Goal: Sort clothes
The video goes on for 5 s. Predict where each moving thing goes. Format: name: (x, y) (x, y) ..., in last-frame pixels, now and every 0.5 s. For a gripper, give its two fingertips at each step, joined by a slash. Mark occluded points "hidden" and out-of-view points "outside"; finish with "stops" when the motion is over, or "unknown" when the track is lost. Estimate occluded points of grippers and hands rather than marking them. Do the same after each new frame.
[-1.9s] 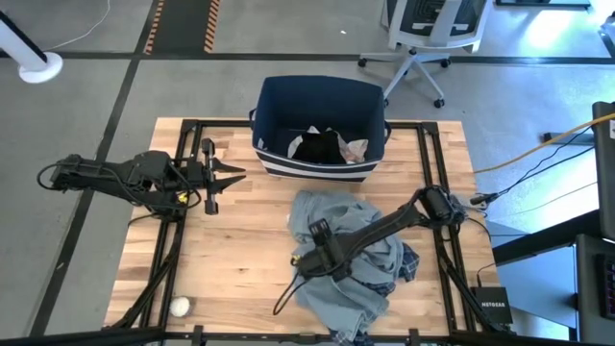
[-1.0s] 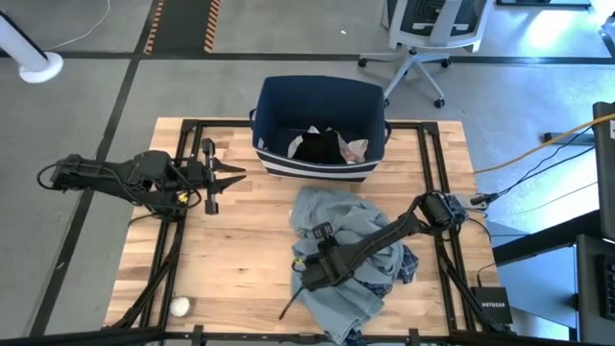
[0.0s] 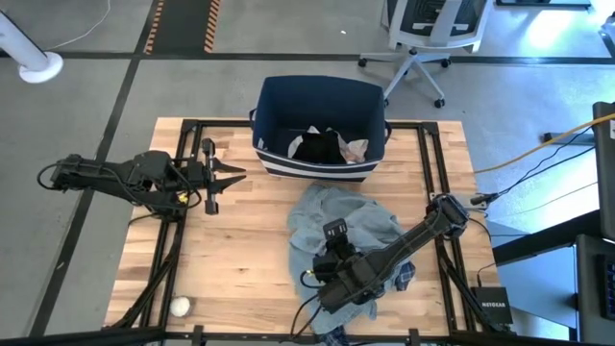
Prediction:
light blue denim shirt: (345, 253) (342, 237) (338, 221) (341, 199) (339, 170) (341, 139) (343, 134) (341, 145) (339, 156) (335, 154) (332, 149)
robot's right gripper: (328, 238)/(327, 236) (334, 223)/(334, 221) (347, 196)/(348, 194) (364, 166)/(365, 164) (359, 124)/(361, 122) (361, 60)/(363, 58) (346, 50)/(348, 48) (319, 89)/(322, 83) (319, 99)/(324, 83) (316, 180)/(315, 163) (344, 253)/(340, 239)

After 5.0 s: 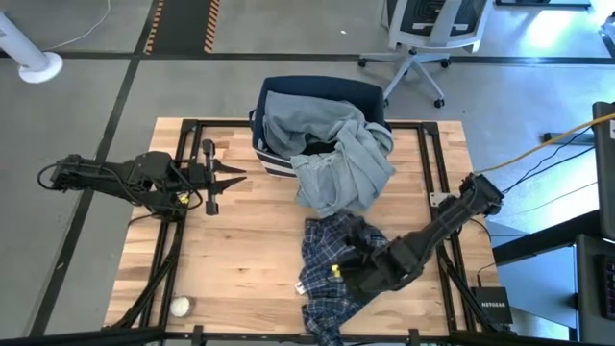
light blue denim shirt: (332, 149) (332, 148) (329, 137) (322, 127) stops
robot's right gripper: (344, 253)/(340, 239) (363, 221)/(361, 209) (338, 163)/(339, 150) (329, 124)/(332, 109) (323, 152)/(326, 135) (340, 251)/(338, 232) (368, 259)/(366, 235) (378, 265)/(376, 243) (345, 284)/(342, 261) (368, 268)/(364, 247) (394, 260)/(390, 239)

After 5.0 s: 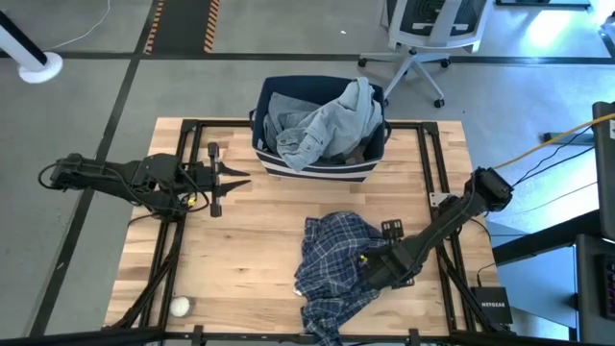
navy plaid garment: (340, 272) (327, 271) (315, 270) (307, 261) (305, 252) (307, 245) (307, 218) (311, 173) (324, 100) (322, 118) (311, 123)
robot's right gripper: (394, 260)/(390, 239) (359, 280)/(354, 258) (330, 278)/(330, 256) (320, 260)/(323, 240) (320, 248)/(322, 238) (322, 245)/(322, 243) (311, 226)/(311, 224) (315, 162)/(315, 160) (337, 62)/(339, 60) (326, 107)/(326, 105) (309, 135)/(310, 132)

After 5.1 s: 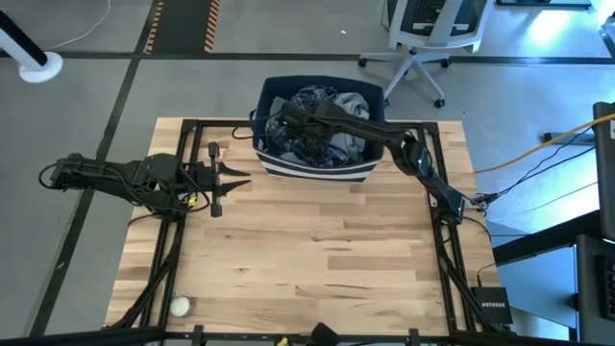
robot's left gripper: (249, 176)/(249, 180) (249, 176)/(249, 180) (245, 189)/(244, 194) (242, 191)/(241, 193) (244, 195)/(243, 197) (243, 205)/(243, 205) (241, 203)/(241, 203) (239, 204)/(239, 204) (235, 203)/(235, 203) (237, 196)/(237, 196) (237, 196)/(237, 196)
robot's right gripper: (310, 135)/(310, 131) (313, 126)/(316, 109) (332, 169)/(329, 150) (357, 205)/(357, 203) (365, 212)/(365, 211) (371, 215)/(370, 213) (372, 219)/(371, 217) stops

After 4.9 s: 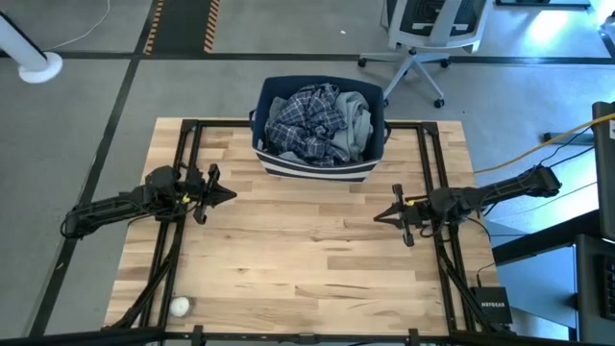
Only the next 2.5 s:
robot's right gripper: (374, 221)/(374, 220) (381, 224)/(380, 222) (381, 207)/(381, 205) stops

